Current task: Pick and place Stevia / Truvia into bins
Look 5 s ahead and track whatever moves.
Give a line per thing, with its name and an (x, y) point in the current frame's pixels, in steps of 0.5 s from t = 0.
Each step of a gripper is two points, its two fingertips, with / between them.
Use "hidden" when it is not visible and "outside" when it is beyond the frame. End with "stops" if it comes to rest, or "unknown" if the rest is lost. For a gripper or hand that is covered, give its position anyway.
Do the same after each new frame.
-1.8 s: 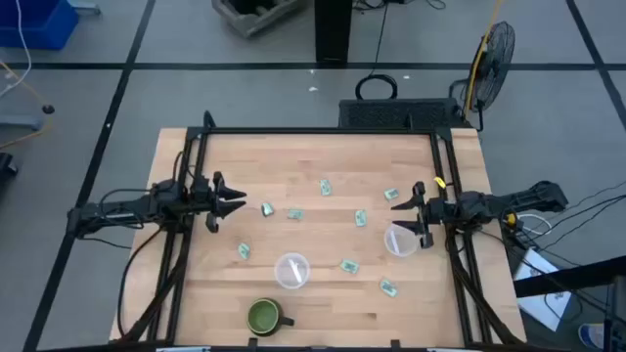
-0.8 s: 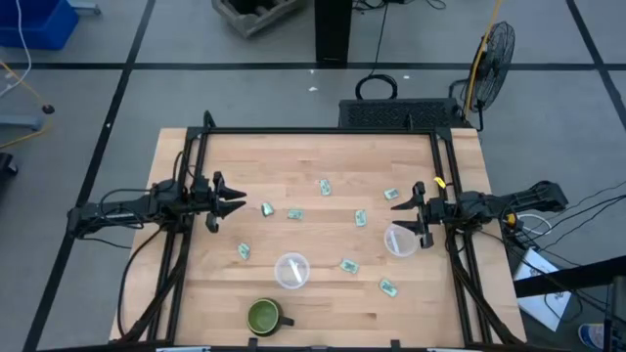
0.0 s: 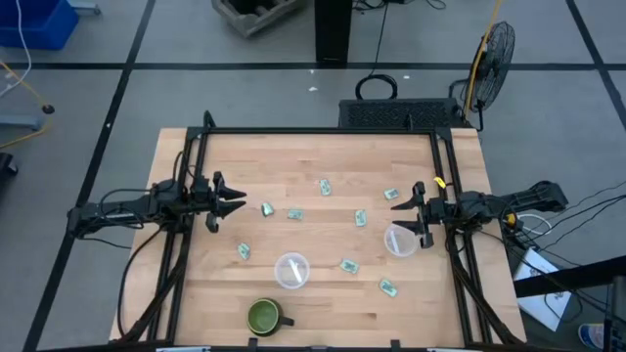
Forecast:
robot's left gripper: (246, 195)/(246, 203) (246, 195)/(246, 203) (246, 195)/(246, 203) (246, 195)/(246, 203) (246, 195)/(246, 203) (246, 195)/(246, 203) (246, 196)/(246, 202) (244, 184)/(245, 190) (239, 170)/(241, 175) (242, 157)/(247, 162) (255, 159)/(260, 164)
robot's right gripper: (393, 222)/(391, 210) (393, 222)/(391, 210) (393, 222)/(391, 210) (393, 222)/(391, 210) (393, 222)/(391, 210) (393, 222)/(391, 210) (393, 221)/(391, 210) (390, 213)/(390, 203) (392, 182)/(398, 174) (385, 179)/(392, 172) (394, 189)/(401, 183)

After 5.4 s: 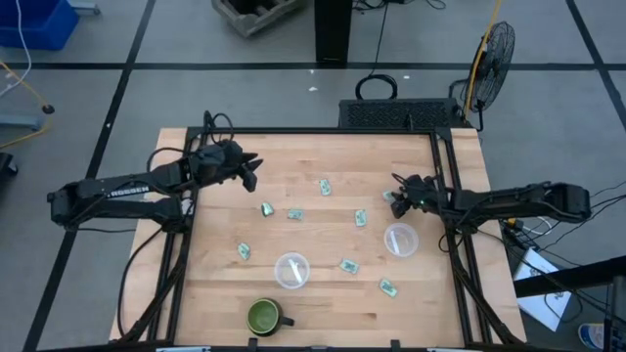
green sweetener packet: (389, 196) (384, 191) (394, 218) hidden hidden hidden hidden hidden hidden (400, 242) (400, 242)
green sweetener packet: (267, 209) (267, 209) (267, 209) (267, 209) (267, 209) (267, 209) (267, 209) (267, 209) (273, 213) (280, 233) (285, 257)
robot's left gripper: (258, 154)/(263, 160) (260, 151)/(265, 157) (260, 152)/(265, 157) (259, 154)/(264, 160) (257, 158)/(262, 163) (259, 176)/(263, 180) (261, 199)/(264, 205) (263, 202)/(266, 208) (265, 205)/(266, 206) (282, 235)/(282, 236) (288, 259)/(288, 260)
robot's right gripper: (393, 194)/(399, 189) (386, 189)/(386, 189) (394, 214)/(394, 214) (400, 238)/(400, 238) (402, 235)/(404, 231) (391, 239)/(394, 234) (377, 217)/(379, 213) (375, 215)/(377, 210) (371, 216)/(373, 211) (356, 192)/(359, 188) (356, 170)/(359, 166)

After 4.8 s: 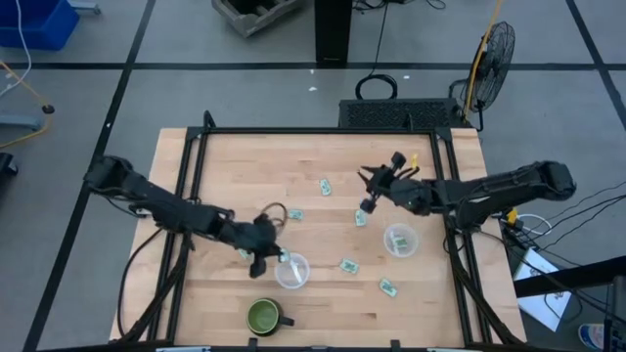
green sweetener packet: (284, 255) (286, 260) (289, 265) stops
robot's left gripper: (284, 253)/(284, 254) (293, 263)/(293, 264) (293, 262)/(293, 266) (288, 251)/(286, 258) (252, 194)/(254, 201) (248, 188)/(250, 195) stops
robot's right gripper: (359, 171)/(362, 167) (352, 176)/(355, 171) (353, 178)/(355, 173) (353, 178)/(355, 173) (336, 192)/(337, 187) (326, 192)/(328, 183) (323, 195)/(325, 187) (330, 189)/(330, 189) (364, 212)/(364, 212) (395, 241)/(395, 241) (394, 247)/(396, 244)

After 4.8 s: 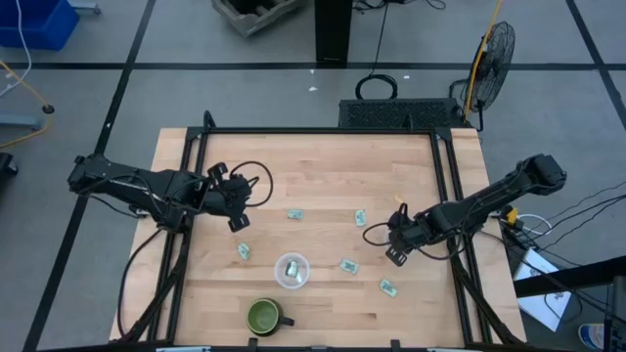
robot's right gripper: (396, 245)/(397, 245) (389, 249)/(392, 245) (384, 235)/(386, 231) (364, 211)/(366, 207) (359, 206)/(361, 202) (354, 215)/(355, 211) (356, 217)/(359, 210) (356, 211)/(357, 211) (387, 228)/(387, 228) (395, 240)/(396, 238) (389, 246)/(391, 242)

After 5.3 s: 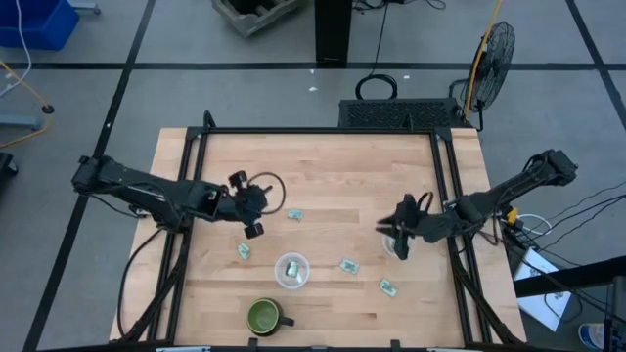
green sweetener packet: (294, 213) (296, 212) (297, 212) (295, 227) (289, 262) (292, 265) (289, 270) stops
robot's left gripper: (266, 197)/(268, 204) (291, 206)/(293, 212) (291, 207)/(292, 213) (294, 221)/(294, 221) (285, 259)/(285, 259) (290, 259)/(290, 261) (286, 251)/(285, 258) (248, 236)/(248, 242) (241, 242)/(242, 247) stops
robot's right gripper: (376, 228)/(378, 223) (369, 193)/(372, 188) (371, 183)/(374, 178) (372, 180)/(375, 175) (370, 177)/(373, 173) (369, 173)/(372, 167) (369, 167)/(372, 162) (368, 158)/(372, 153) (355, 158)/(358, 153) stops

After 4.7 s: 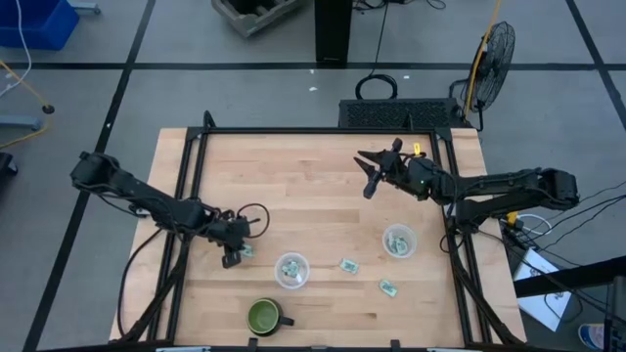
green sweetener packet: (400, 242) (400, 242) (400, 242) (400, 242) (400, 242) (400, 242) (400, 242) (400, 241) (397, 238) (390, 231) (387, 229)
green sweetener packet: (393, 244) (393, 244) (393, 244) (393, 244) (393, 244) (393, 244) (393, 244) (393, 243) (390, 239) (383, 232) (380, 229)
green sweetener packet: (401, 247) (401, 247) (401, 247) (401, 247) (401, 247) (401, 247) (401, 247) (401, 246) (398, 243) (390, 236) (386, 234)
green sweetener packet: (246, 250) (249, 250) (272, 259) (295, 267) (290, 264) stops
clear plastic cup: (399, 241) (399, 241) (399, 241) (399, 241) (399, 241) (399, 241) (399, 241) (399, 241) (396, 237) (390, 230) (387, 227)
robot's left gripper: (244, 244)/(244, 249) (247, 247)/(247, 248) (281, 249)/(281, 249) (295, 264)/(294, 268) (295, 249)/(294, 255) (291, 223)/(290, 228) (292, 205)/(291, 210) (294, 195)/(293, 200) stops
robot's right gripper: (355, 157)/(358, 152) (355, 156)/(358, 152) (355, 155)/(358, 150) (355, 156)/(358, 151) (347, 178)/(349, 170) (348, 217)/(350, 206) (365, 269)/(366, 259) (387, 290)/(390, 284) (383, 290)/(386, 283) stops

